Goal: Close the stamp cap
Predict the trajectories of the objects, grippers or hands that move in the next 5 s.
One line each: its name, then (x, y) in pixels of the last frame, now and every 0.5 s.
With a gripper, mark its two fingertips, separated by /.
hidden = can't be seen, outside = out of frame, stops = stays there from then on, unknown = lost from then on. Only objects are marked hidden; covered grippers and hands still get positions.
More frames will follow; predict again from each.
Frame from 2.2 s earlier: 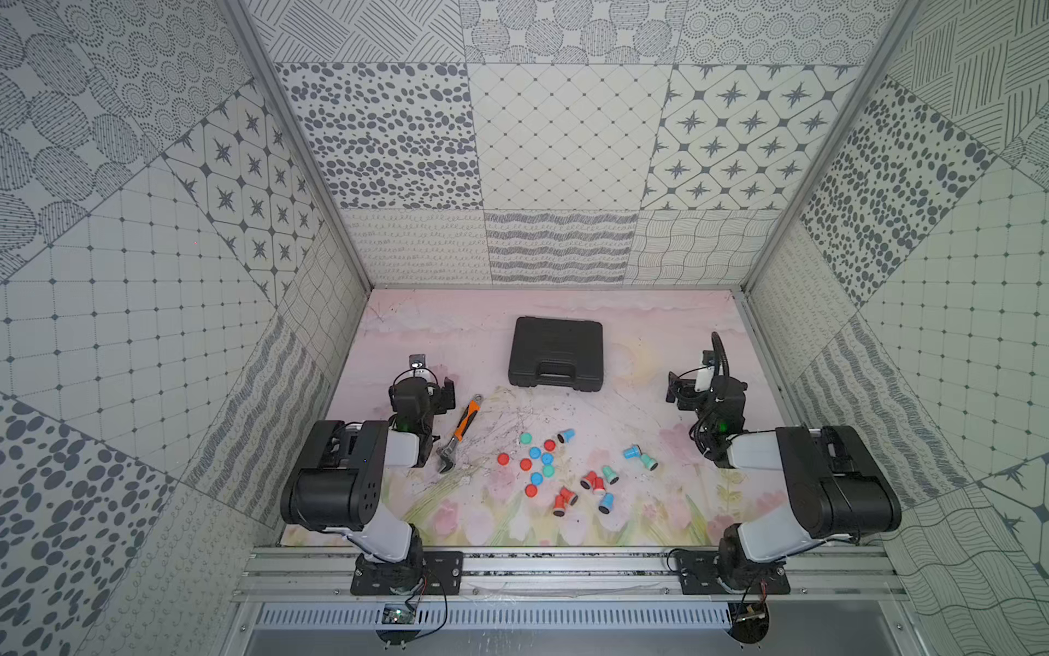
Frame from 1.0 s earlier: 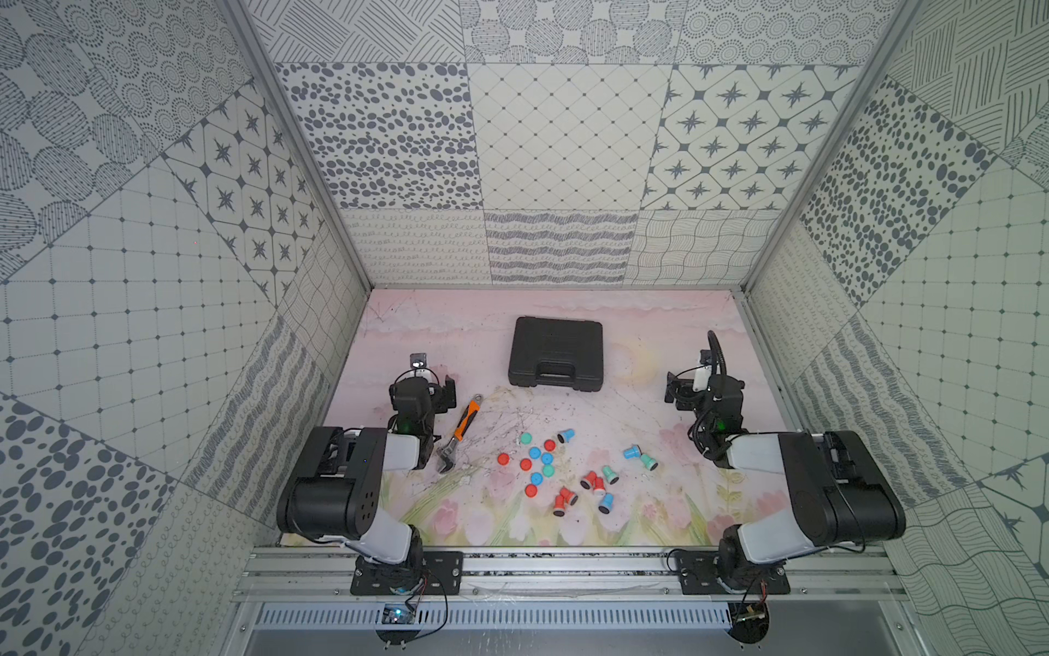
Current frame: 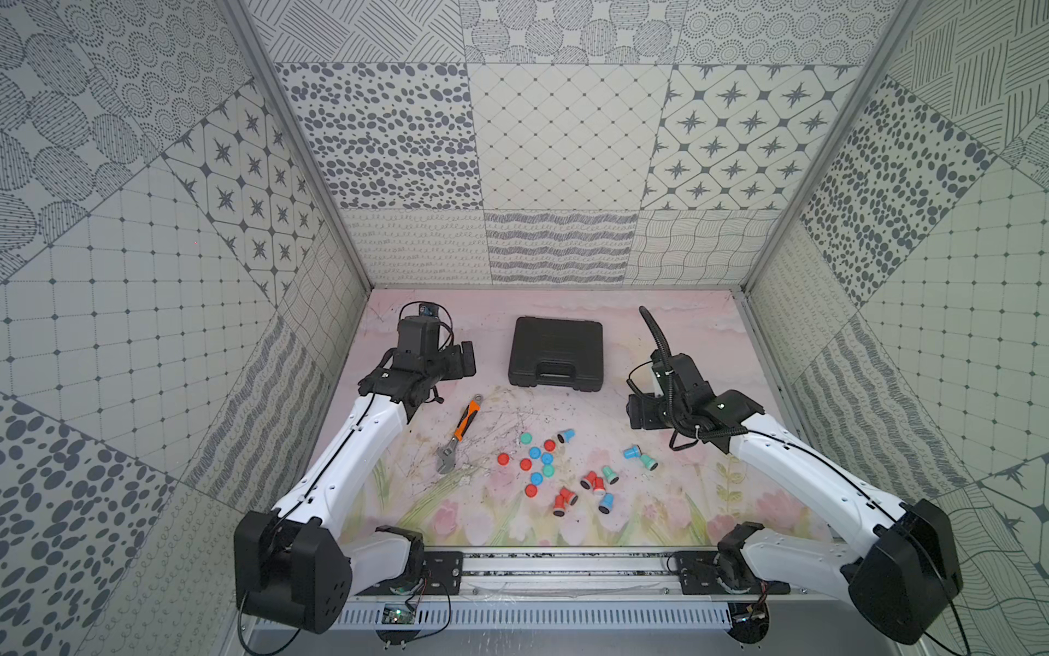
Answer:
green stamp: (610, 474) (610, 474) (610, 474) (610, 474) (610, 474) (610, 474) (609, 475) (609, 462) (607, 422) (588, 379) hidden
robot's left gripper: (430, 355)/(472, 352) (435, 385)/(476, 383) (435, 391)/(475, 388) (435, 390)/(475, 388) (433, 390)/(474, 388) (431, 389)/(472, 387) (429, 391)/(471, 388) (427, 392)/(469, 390) (451, 382)/(489, 381) (523, 361)/(553, 365) (568, 349)/(584, 354)
robot's right gripper: (628, 408)/(663, 406) (625, 452)/(651, 448) (603, 462)/(619, 456) (601, 471)/(612, 466) (599, 472)/(609, 468) (601, 474)/(611, 469) (602, 475)/(611, 471) (606, 474)/(612, 471) (602, 414)/(608, 416) (589, 366)/(591, 373) (588, 351)/(588, 358)

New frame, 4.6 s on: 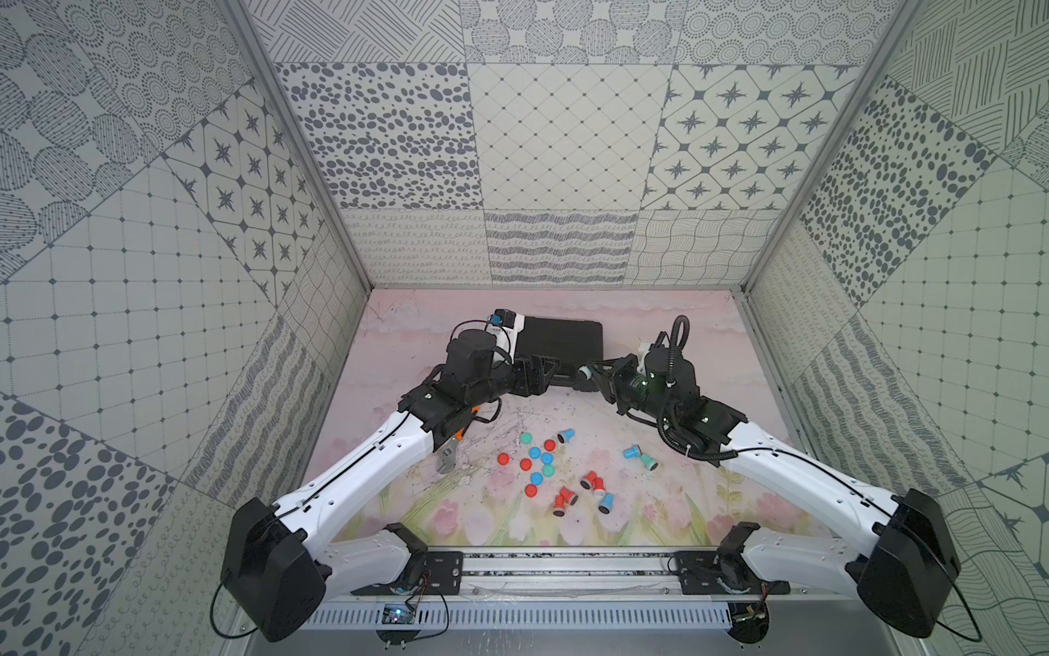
green stamp: (585, 374) hidden hidden hidden hidden hidden hidden (575, 341) (567, 339) (559, 336) (574, 366)
robot's left gripper: (531, 358)/(559, 362) (570, 349)/(585, 354) (579, 349)/(593, 356) (583, 351)/(594, 357) (584, 351)/(593, 356) (583, 354)/(593, 361) (584, 354)/(592, 359) (573, 345)/(580, 349) (554, 322)/(557, 324) (557, 343)/(555, 341) (572, 374)/(569, 371)
robot's right gripper: (588, 363)/(590, 369) (589, 350)/(589, 356) (591, 346)/(590, 353) (590, 346)/(590, 353) (591, 345)/(590, 352) (589, 346)/(588, 353) (588, 346)/(588, 353) (613, 322)/(614, 343) (615, 340)/(631, 320) (595, 375)/(605, 334) (570, 386)/(572, 355)

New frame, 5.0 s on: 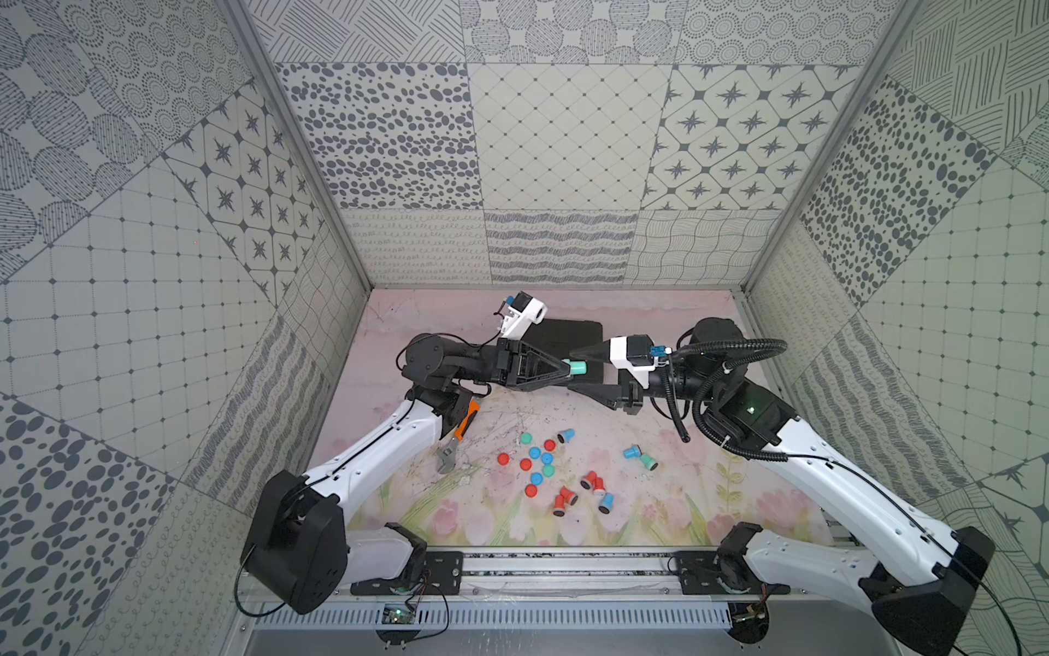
robot's left gripper: (572, 374)/(569, 372) (573, 377)/(570, 374) (573, 379)/(569, 376) (572, 380)/(569, 377) (565, 376)/(559, 372) (533, 348)/(534, 350) (485, 361)/(504, 363) (454, 373)/(478, 376) stops
robot's right gripper: (569, 386)/(571, 356) (569, 383)/(571, 360) (572, 381)/(573, 365) (570, 381)/(571, 370) (570, 387)/(571, 376) (561, 400)/(565, 392) (552, 436)/(559, 434) (543, 465)/(550, 464) stops

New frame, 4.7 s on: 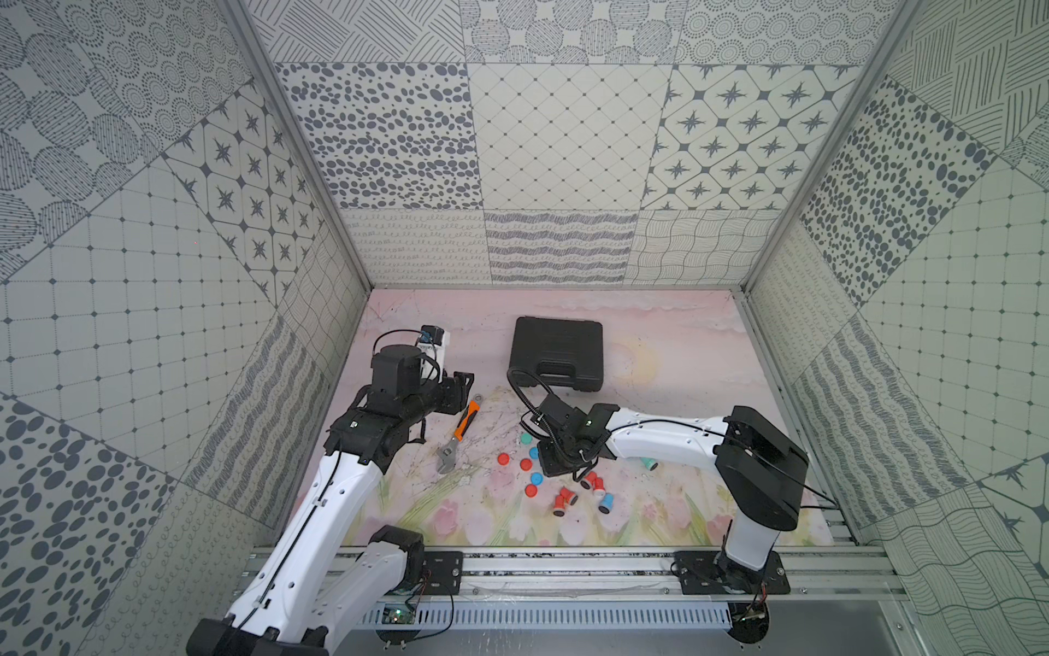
robot's right gripper: (544, 467)/(551, 466) (546, 469)/(553, 468) (554, 473)/(561, 471) (556, 479)/(563, 476) (566, 468)/(573, 466) (621, 415)/(628, 415) (620, 401)/(627, 400) (616, 401)/(629, 400) (623, 397)/(637, 396) (636, 448)/(650, 444) (640, 461)/(654, 457)

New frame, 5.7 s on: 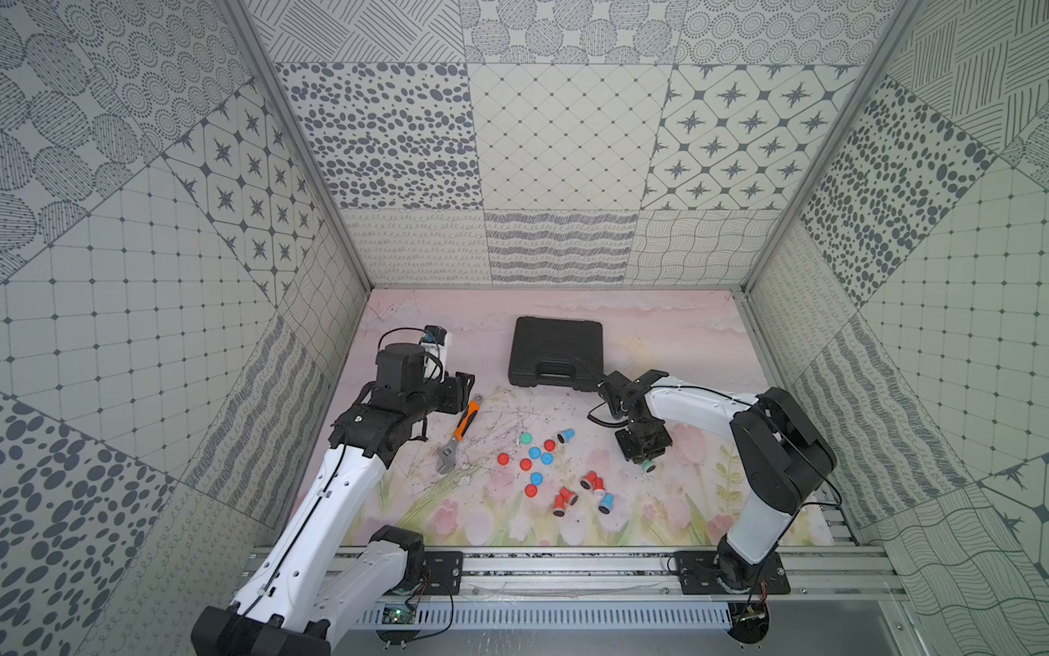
green stamp: (646, 462) (644, 464) (622, 431) (580, 385) (566, 367) (562, 363) (561, 362) (558, 361) (553, 368) (550, 385) (551, 393)
robot's left gripper: (447, 375)/(473, 379) (447, 375)/(473, 379) (455, 374)/(480, 377) (512, 369)/(533, 376) (542, 367)/(562, 374) (551, 364)/(569, 372) (557, 363)/(567, 368) (558, 364)/(566, 368) (550, 366)/(556, 375) (549, 382)/(554, 394) (553, 389)/(557, 403)
robot's right gripper: (639, 461)/(648, 458) (640, 461)/(647, 458) (617, 423)/(625, 424) (568, 370)/(572, 374) (561, 355)/(564, 360) (559, 354)/(562, 359) (560, 355)/(562, 360) (560, 355)/(563, 360) (560, 366)/(569, 376) (554, 386)/(560, 390) (551, 392)/(554, 394)

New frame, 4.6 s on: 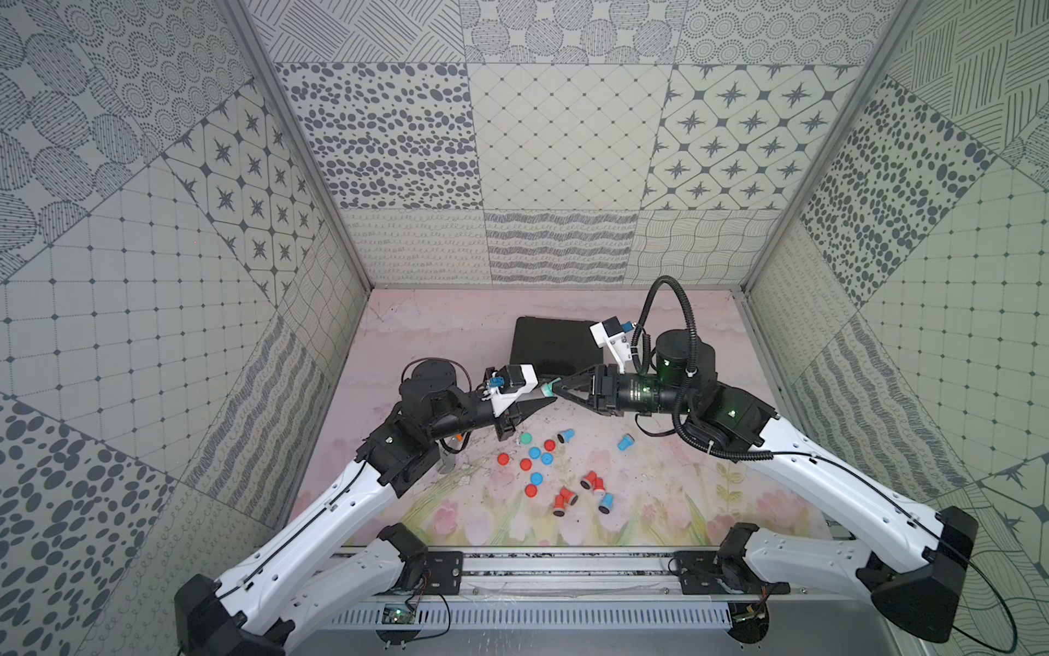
robot's left gripper: (550, 383)/(555, 396) (553, 390)/(557, 403) (549, 384)/(557, 413) (527, 378)/(545, 416) (495, 362)/(522, 383) (460, 367)/(493, 380) (440, 366)/(477, 376) stops
robot's right gripper: (553, 388)/(558, 392) (552, 392)/(554, 394) (553, 392)/(556, 394) (564, 390)/(569, 391) (563, 385)/(570, 385) (538, 419)/(545, 418) (520, 421)/(527, 419) (518, 426)/(524, 425) stops

